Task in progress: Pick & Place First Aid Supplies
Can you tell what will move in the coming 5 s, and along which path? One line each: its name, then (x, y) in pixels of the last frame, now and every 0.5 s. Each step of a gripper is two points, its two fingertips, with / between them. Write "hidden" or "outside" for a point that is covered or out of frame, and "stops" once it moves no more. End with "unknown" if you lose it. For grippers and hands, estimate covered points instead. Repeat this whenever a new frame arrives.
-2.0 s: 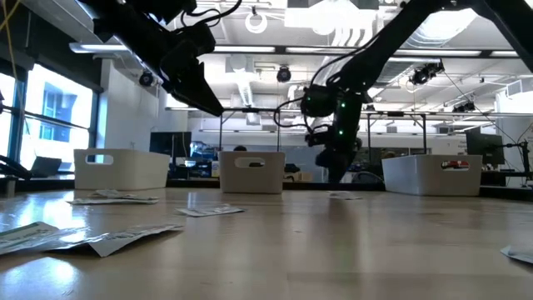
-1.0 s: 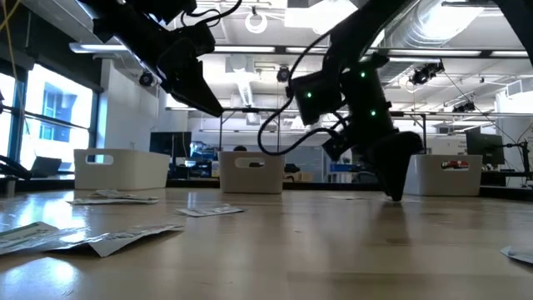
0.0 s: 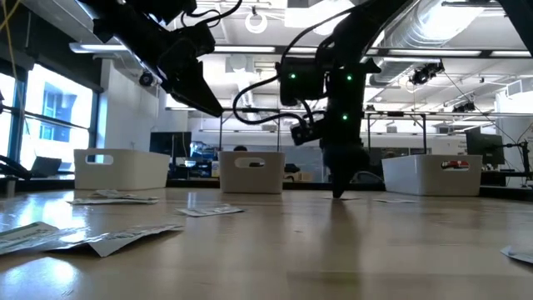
small white sachet: (342, 198) (329, 205) (329, 205) (329, 205) (329, 205) (330, 205) (331, 206) (332, 202) (328, 185) (325, 167) (291, 124)
robot's left gripper: (219, 114)/(220, 111) (219, 114)/(221, 110) (220, 105)/(218, 100) (215, 113)/(213, 108) (215, 113)/(213, 108) (215, 113)/(213, 108) (215, 113)/(213, 108) (215, 113)/(213, 108) (215, 113)/(213, 108) (225, 118)/(224, 114) (239, 108)/(238, 102)
robot's right gripper: (336, 199)/(335, 192) (322, 200)/(322, 196) (340, 196)/(353, 196) (344, 197)/(353, 197) (349, 211)/(357, 210) (349, 210)/(358, 210) (349, 196)/(358, 196) (353, 207)/(362, 206) (356, 212)/(361, 212) (349, 195)/(350, 195) (297, 119)/(298, 119)

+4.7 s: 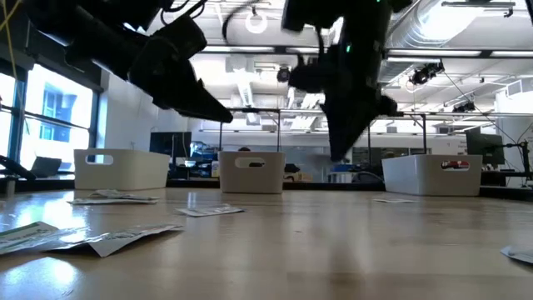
small white sachet: (323, 160) (270, 100) (249, 76) (238, 79) (188, 101) hidden hidden hidden hidden hidden hidden
robot's left gripper: (229, 119)/(227, 115) (244, 98)/(245, 89) (249, 83)/(250, 76) (247, 86)/(247, 86) (182, 95)/(182, 95) (140, 138)/(140, 138) (132, 156)/(132, 156) (139, 157)/(139, 157) (135, 159)/(139, 162) (155, 144)/(163, 146) (168, 115)/(174, 110)
robot's right gripper: (336, 161)/(336, 161) (272, 94)/(272, 94) (264, 83)/(265, 83) (264, 73)/(268, 74) (278, 56)/(288, 63) (285, 64)/(295, 69) (275, 52)/(285, 54) (271, 59)/(279, 60) (269, 67)/(275, 69) (269, 67)/(276, 69) (309, 98)/(315, 96)

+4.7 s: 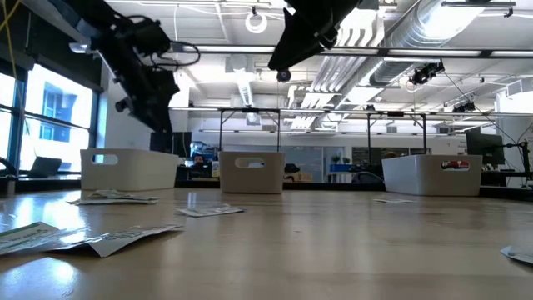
small white sachet: (395, 201) (395, 201) (395, 201) (395, 201) (395, 201) (387, 201) (387, 201) (387, 201) (378, 200) (351, 189) (303, 155)
robot's left gripper: (161, 130)/(169, 130) (167, 118)/(173, 112) (167, 126)/(172, 119) (167, 126)/(172, 119) (167, 126)/(172, 119) (172, 122)/(176, 115) (187, 107)/(188, 98) (188, 105)/(190, 96) (188, 105)/(190, 96) (189, 105)/(191, 96) (202, 90)/(188, 88)
robot's right gripper: (270, 68)/(276, 69) (337, 110)/(344, 108) (374, 181)/(388, 180) (376, 204)/(385, 204) (392, 208)/(394, 208) (374, 195)/(374, 195) (381, 184)/(383, 183) (380, 201)/(385, 198) (382, 212)/(385, 210) (365, 203)/(365, 203) (290, 136)/(290, 136)

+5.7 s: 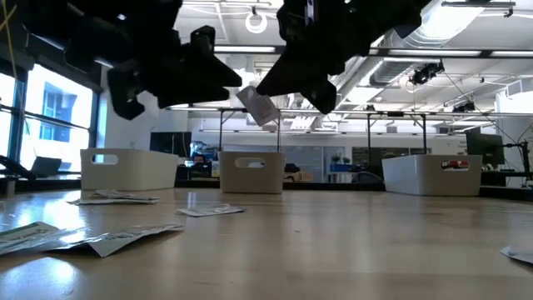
small white sachet: (258, 106) (254, 101) (255, 103) (239, 100) (176, 93) (153, 124) (146, 151) hidden hidden hidden hidden
robot's left gripper: (240, 82)/(227, 93) (256, 89)/(244, 100) (253, 89)/(252, 90) (243, 97)/(243, 97) (176, 80)/(176, 80) (155, 118)/(155, 118) (142, 152)/(142, 152) (142, 153)/(142, 153) (145, 155)/(145, 155) (143, 161)/(143, 161) (154, 150)/(161, 153)
robot's right gripper: (257, 91)/(258, 91) (255, 85)/(255, 85) (255, 84)/(255, 85) (253, 40)/(256, 54) (261, 23)/(264, 37) (261, 34)/(266, 45) stops

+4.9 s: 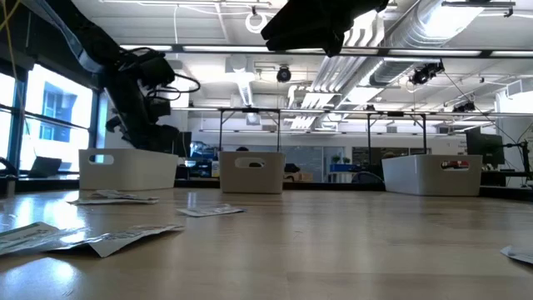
small white sachet: (525, 255) (525, 255) (525, 255) (525, 255) (525, 255) (525, 255) (525, 255) (521, 256) (503, 259) (497, 256) (278, 116)
robot's left gripper: (151, 154)/(157, 156) (169, 130)/(177, 131) (179, 128)/(185, 126) (184, 129)/(189, 126) (180, 131)/(185, 128) (175, 133)/(181, 132) (173, 138)/(178, 136) (174, 140)/(177, 137) (174, 140)/(177, 137) (179, 133)/(184, 129) (212, 118)/(214, 113)
robot's right gripper: (261, 35)/(266, 44) (260, 31)/(265, 42) (248, 3)/(254, 17) outside outside/(295, 8) (416, 92)/(393, 117) outside/(468, 211) outside/(494, 252) (484, 279)/(454, 270) (427, 264)/(426, 264) (277, 101)/(277, 101)

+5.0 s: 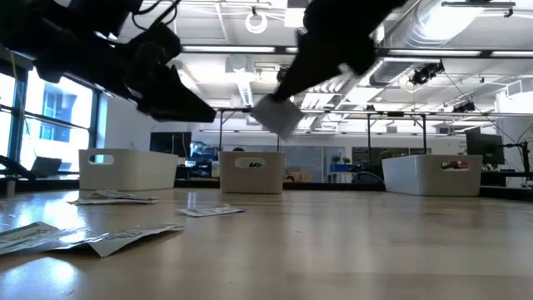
small white sachet: (278, 116) (260, 85) (243, 74) (234, 84) (198, 106) (161, 130) (145, 151) hidden hidden hidden hidden
robot's left gripper: (212, 118)/(214, 113) (231, 96)/(229, 91) (244, 81)/(243, 76) (242, 88)/(242, 88) (212, 110)/(212, 110) (160, 132)/(160, 132) (142, 154)/(142, 154) (145, 162)/(145, 163) (150, 147)/(159, 151) (161, 95)/(164, 89) (118, 109)/(106, 101)
robot's right gripper: (277, 101)/(277, 101) (262, 71)/(262, 71) (245, 57)/(245, 57) (236, 62)/(239, 62) (273, 32)/(284, 26) (241, 55)/(251, 53) (212, 63)/(222, 65) (206, 71)/(220, 74) (205, 71)/(219, 74) (203, 91)/(213, 93) (187, 95)/(197, 97)

